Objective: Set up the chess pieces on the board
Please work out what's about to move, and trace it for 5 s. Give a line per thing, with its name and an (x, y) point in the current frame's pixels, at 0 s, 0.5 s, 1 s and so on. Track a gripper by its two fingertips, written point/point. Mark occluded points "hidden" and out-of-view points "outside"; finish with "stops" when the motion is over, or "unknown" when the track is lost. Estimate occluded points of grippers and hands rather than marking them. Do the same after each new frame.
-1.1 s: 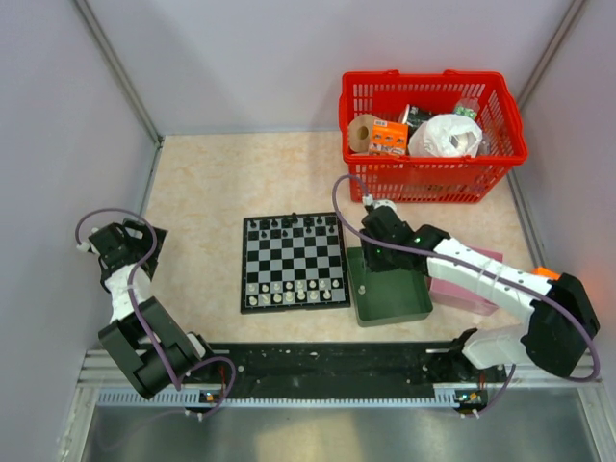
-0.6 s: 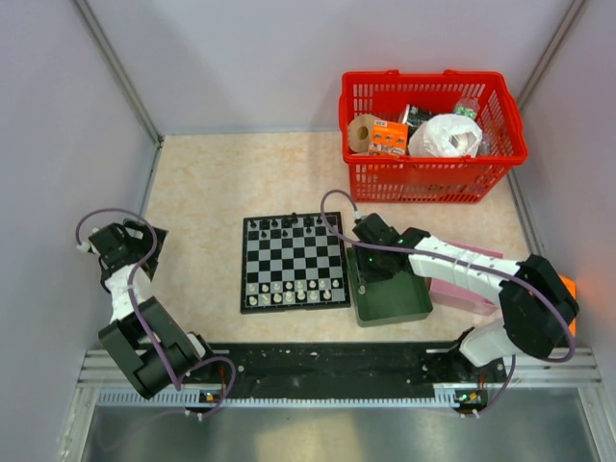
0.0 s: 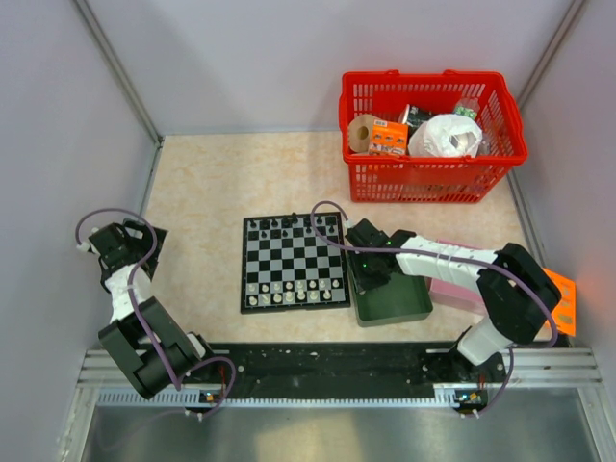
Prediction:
white chess piece: (362, 289) (362, 289) (363, 289) (364, 289) (364, 289) (362, 286) (349, 278) (339, 285) (338, 292) stops
robot's right gripper: (357, 289)/(366, 287) (359, 288)/(367, 286) (361, 287)/(366, 286) (362, 287)/(365, 286) (361, 287)/(367, 285) (362, 285)/(364, 285) (341, 267)/(343, 266) (336, 285)/(338, 284) (337, 290)/(339, 289) stops

